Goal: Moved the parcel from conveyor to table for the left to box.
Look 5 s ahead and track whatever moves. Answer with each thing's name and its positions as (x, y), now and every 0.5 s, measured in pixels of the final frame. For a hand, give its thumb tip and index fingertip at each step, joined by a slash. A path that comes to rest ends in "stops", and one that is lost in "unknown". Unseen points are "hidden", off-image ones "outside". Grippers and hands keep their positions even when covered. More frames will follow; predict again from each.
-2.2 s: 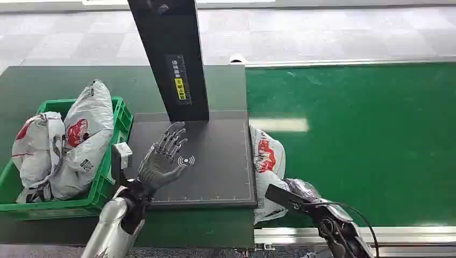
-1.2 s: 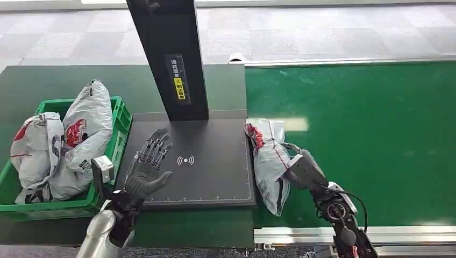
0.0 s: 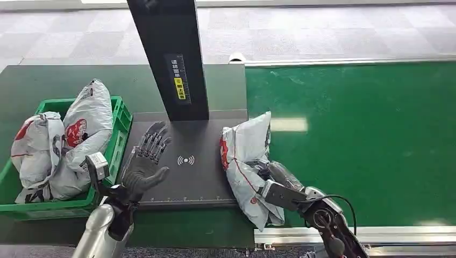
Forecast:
grey plastic parcel with red print: (251, 166) (256, 165) (259, 176) (260, 190) (266, 188) (274, 190) (276, 199) (273, 201) (273, 197) (287, 176) (304, 145)
left robot hand: (168, 168)/(170, 139) (168, 167)/(169, 138) (170, 164)/(172, 135) (172, 162)/(174, 133) (172, 165)/(173, 136) (175, 165)/(176, 137) (180, 161)/(180, 135) (180, 159)/(179, 133) (176, 161)/(176, 134) (169, 161)/(170, 134) (163, 154)/(162, 126)
right robot hand: (256, 187)/(250, 163) (272, 180)/(265, 147) (265, 189)/(255, 157) (255, 195)/(241, 169) (268, 180)/(267, 149) (276, 181)/(290, 147) (277, 195)/(288, 171) (277, 203)/(285, 180) (279, 200)/(282, 172) (293, 183)/(302, 151) (307, 162)/(329, 126)

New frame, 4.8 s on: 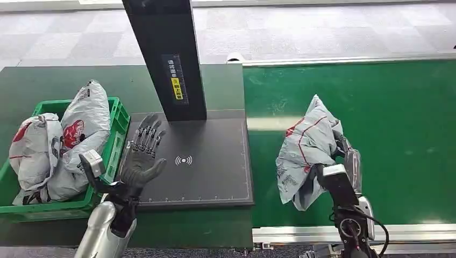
grey plastic parcel with red print: (308, 153) (298, 134) (242, 148) (222, 162) (221, 163) (215, 164) (209, 168) (211, 168) (211, 168) (213, 170) (215, 170)
left robot hand: (165, 160)/(165, 132) (160, 146)/(158, 117) (166, 138)/(169, 108) (171, 134)/(176, 105) (174, 134)/(179, 106) (176, 135)/(181, 107) (181, 141)/(185, 113) (185, 151)/(186, 123) (187, 169)/(182, 131) (194, 188)/(188, 145) (197, 188)/(193, 148)
right robot hand: (312, 167)/(334, 134) (300, 154)/(321, 114) (252, 154)/(252, 117) (238, 158)/(230, 127) (238, 160)/(237, 136) (232, 168)/(233, 140) (225, 180)/(231, 146) (233, 172)/(244, 130) (249, 171)/(260, 130) (260, 169)/(271, 129) (262, 170)/(274, 131)

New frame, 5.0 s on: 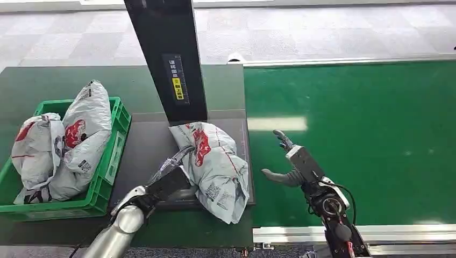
grey plastic parcel with red print: (215, 170) (221, 179) (222, 179) (222, 179) (222, 179) (222, 179) (221, 179) (212, 173) (161, 169) (110, 164) (47, 102)
left robot hand: (197, 188)/(193, 148) (192, 175)/(191, 162) (179, 157)/(183, 154) (152, 149)/(160, 143) (208, 176)/(206, 122) (215, 186)/(227, 149) (211, 179)/(215, 158) (200, 164)/(197, 148) (122, 169)/(124, 142) (44, 175)/(51, 135) (20, 114)/(25, 96)
right robot hand: (262, 170)/(274, 131) (265, 172)/(277, 133) (268, 173)/(281, 133) (269, 171)/(281, 132) (270, 171)/(283, 131) (271, 173)/(285, 133) (272, 176)/(284, 136) (273, 177)/(286, 137) (275, 177)/(289, 137) (277, 177)/(292, 138) (282, 187)/(298, 148)

